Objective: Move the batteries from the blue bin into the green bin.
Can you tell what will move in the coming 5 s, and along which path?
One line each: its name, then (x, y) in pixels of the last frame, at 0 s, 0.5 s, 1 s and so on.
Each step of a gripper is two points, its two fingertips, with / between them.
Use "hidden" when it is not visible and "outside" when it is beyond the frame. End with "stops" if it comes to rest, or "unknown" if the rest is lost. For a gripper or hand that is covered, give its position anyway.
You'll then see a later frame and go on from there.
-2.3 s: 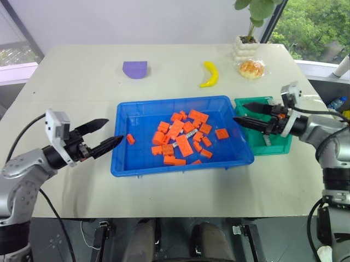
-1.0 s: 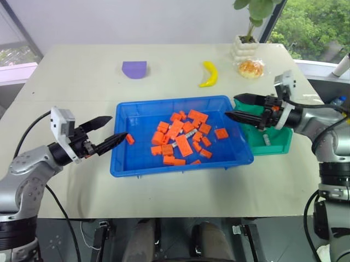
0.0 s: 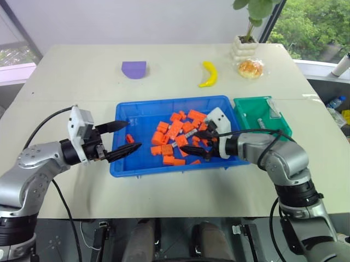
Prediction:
grey battery: (175, 145) (175, 145) (170, 140) (156, 133) (155, 134) (155, 133) (155, 133) (155, 133) (156, 133) (159, 130) (201, 103)
left gripper: (129, 123)/(142, 144) (130, 122)/(144, 143) (131, 121)/(145, 143) (129, 123)/(143, 144) (129, 123)/(143, 144) (123, 124)/(138, 144) (116, 126)/(133, 145) (113, 128)/(131, 147) (114, 130)/(130, 150) (114, 132)/(130, 152) (131, 118)/(143, 140)
right gripper: (193, 134)/(180, 148) (187, 138)/(174, 153) (185, 138)/(176, 147) (186, 127)/(178, 133) (192, 116)/(186, 121) (178, 120)/(170, 130) (163, 125)/(154, 140) (157, 126)/(148, 142) (157, 126)/(149, 141) (160, 123)/(153, 136) (203, 96)/(193, 110)

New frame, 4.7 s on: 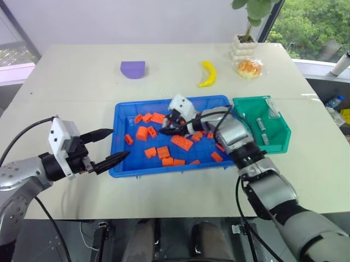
grey battery: (165, 124) (226, 90) (264, 110) (259, 121) hidden hidden hidden (255, 129) stops
grey battery: hidden (176, 129) (176, 129) (177, 129) (179, 129) (178, 131) (177, 132) (175, 133) (175, 132) (208, 87) (266, 101)
grey battery: (189, 133) (189, 133) (189, 133) (190, 133) (192, 133) hidden hidden hidden hidden (196, 132) (196, 132)
left gripper: (114, 130)/(131, 151) (143, 109)/(152, 133) (156, 109)/(164, 131) (144, 110)/(153, 132) (130, 109)/(142, 131) (129, 113)/(142, 135) (129, 117)/(142, 139) (128, 119)/(142, 141) (128, 120)/(142, 142) (138, 114)/(149, 138) (162, 107)/(168, 130)
right gripper: (166, 117)/(159, 130) (227, 82)/(216, 96) (268, 103)/(252, 114) (231, 95)/(215, 110) (189, 97)/(172, 114) (184, 108)/(171, 122) (179, 120)/(170, 130) (174, 129)/(169, 135) (174, 128)/(170, 133) (207, 83)/(201, 90) (265, 98)/(259, 103)

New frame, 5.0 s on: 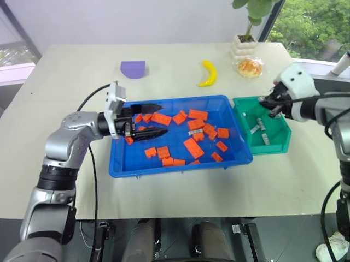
grey battery: (255, 129) (256, 131) (258, 141) (262, 143) (263, 143) hidden hidden hidden hidden hidden hidden
grey battery: (266, 101) (266, 118) (246, 118) hidden hidden hidden hidden hidden hidden hidden hidden
left gripper: (162, 107)/(168, 130) (160, 109)/(167, 131) (156, 111)/(163, 134) (152, 114)/(161, 136) (147, 117)/(157, 139) stops
right gripper: (265, 98)/(259, 103) (269, 108)/(259, 115) (251, 83)/(230, 102) (215, 106)/(202, 125) (201, 120)/(191, 138) (193, 130)/(183, 146) (199, 125)/(188, 140) (192, 121)/(181, 135) (193, 117)/(181, 132) (194, 117)/(183, 131) (194, 120)/(185, 131)

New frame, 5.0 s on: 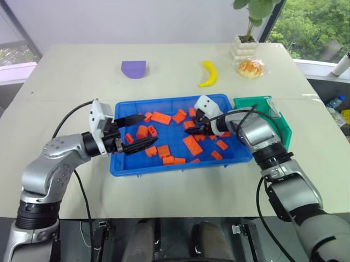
grey battery: hidden hidden (199, 131) (199, 131) (199, 131) (199, 132) (199, 132) (201, 127) (208, 105) (229, 108) (246, 126)
left gripper: (146, 117)/(158, 138) (147, 117)/(159, 139) (147, 117)/(160, 139) (147, 117)/(160, 139) (147, 118)/(159, 139) (148, 121)/(158, 143) (150, 120)/(161, 144) (152, 121)/(162, 145) (160, 124)/(167, 148) (154, 111)/(163, 134) (138, 88)/(152, 109)
right gripper: (194, 120)/(185, 131) (170, 117)/(160, 135) (196, 116)/(185, 132) (205, 126)/(191, 136) (213, 127)/(199, 142) (199, 125)/(194, 147) (196, 128)/(193, 134) (198, 123)/(195, 130) (205, 102)/(202, 109) (236, 87)/(229, 94) (270, 77)/(255, 81)

